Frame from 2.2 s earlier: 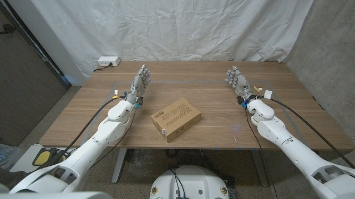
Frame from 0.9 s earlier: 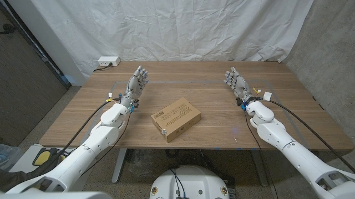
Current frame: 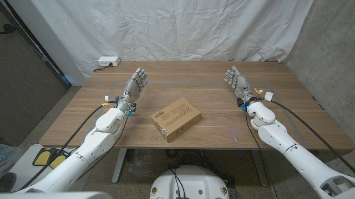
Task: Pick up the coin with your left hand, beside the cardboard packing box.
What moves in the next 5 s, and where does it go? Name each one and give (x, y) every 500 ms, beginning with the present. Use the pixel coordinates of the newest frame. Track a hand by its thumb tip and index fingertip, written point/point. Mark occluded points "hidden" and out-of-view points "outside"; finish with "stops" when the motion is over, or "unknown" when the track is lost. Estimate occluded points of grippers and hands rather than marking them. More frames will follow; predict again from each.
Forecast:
left robot hand: (139, 69)/(144, 70) (140, 70)/(145, 70) (140, 71)/(145, 71) (139, 73)/(143, 72) (138, 75)/(140, 73) (140, 77)/(139, 74) (141, 79)/(138, 76) (141, 81)/(138, 78) (141, 85)/(139, 80) (139, 90)/(139, 82) (137, 95)/(135, 83)

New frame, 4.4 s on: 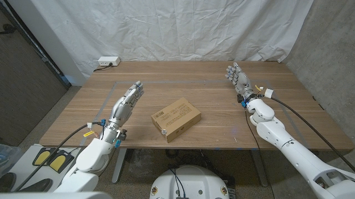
left robot hand: (140, 90)/(139, 82) (137, 94)/(136, 83) (136, 99)/(133, 84) (137, 104)/(132, 86) (138, 107)/(132, 89) (139, 109)/(133, 91) (140, 111)/(135, 93) (140, 113)/(136, 96) (140, 116)/(137, 99) (142, 119)/(141, 103) (143, 122)/(143, 106)

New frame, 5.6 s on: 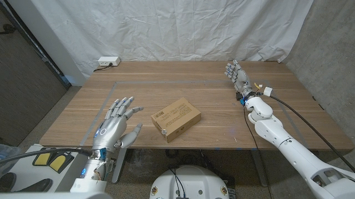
left robot hand: (141, 124)/(143, 108) (140, 125)/(144, 109) (140, 128)/(146, 112) (141, 130)/(149, 117) (145, 132)/(154, 121) (147, 133)/(155, 122) (148, 134)/(157, 124) (148, 136)/(158, 127) (149, 136)/(158, 128) stops
right robot hand: (234, 60)/(228, 64) (235, 60)/(229, 64) (236, 60)/(229, 63) (236, 59)/(229, 63) (236, 59)/(229, 62) (238, 58)/(230, 61) (239, 58)/(232, 61) (240, 56)/(232, 59) (237, 55)/(229, 58) (234, 54)/(228, 57) (234, 53)/(227, 56)

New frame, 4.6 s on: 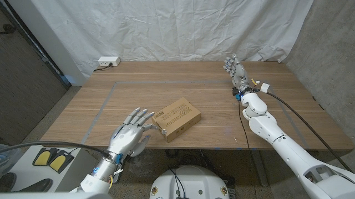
left robot hand: (150, 135)/(159, 129) (151, 134)/(160, 129) (152, 133)/(161, 129) (154, 134)/(162, 130) (155, 135)/(164, 131) (157, 136)/(165, 132) (157, 136)/(165, 132) (157, 137)/(166, 132) (159, 136)/(166, 132) (160, 135)/(168, 132) (162, 134)/(168, 131)
right robot hand: (234, 54)/(227, 57) (234, 52)/(227, 56) (234, 51)/(227, 55) (234, 51)/(227, 55) (234, 51)/(228, 55) (236, 51)/(229, 55) (238, 51)/(231, 54) (241, 50)/(233, 54) stops

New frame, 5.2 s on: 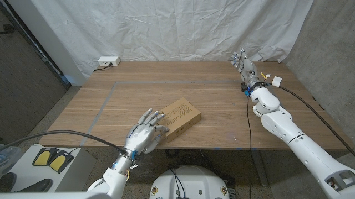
small silver coin: (164, 132) (164, 132) (165, 132) (166, 132) (166, 132) (166, 133) (164, 133) (163, 132) (161, 127) (160, 123) (159, 120)
brown cardboard box: (176, 119) (176, 119) (177, 119) (179, 119) (180, 120) (182, 121) (185, 123) stops
left robot hand: (162, 133)/(169, 130) (163, 133)/(170, 131) (164, 133)/(170, 131) (165, 133)/(171, 132) (165, 134)/(170, 132) (164, 134)/(169, 132) (162, 133)/(167, 132) (160, 132)/(165, 131) (158, 127)/(162, 126) (157, 123)/(161, 122) (156, 120)/(160, 119)

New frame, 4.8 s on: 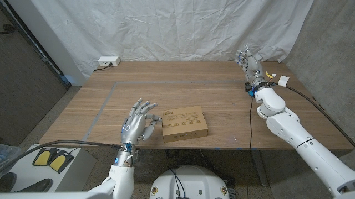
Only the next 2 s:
small silver coin: (159, 121) (158, 119) (156, 114) (153, 109) (151, 103)
left robot hand: (156, 121)/(161, 119) (155, 119)/(160, 118) (153, 114)/(158, 113) (151, 108)/(155, 107) (149, 103)/(153, 102)
right robot hand: (246, 46)/(239, 50) (248, 46)/(240, 50) (250, 45)/(242, 50) (251, 45)/(244, 50) (253, 44)/(246, 50)

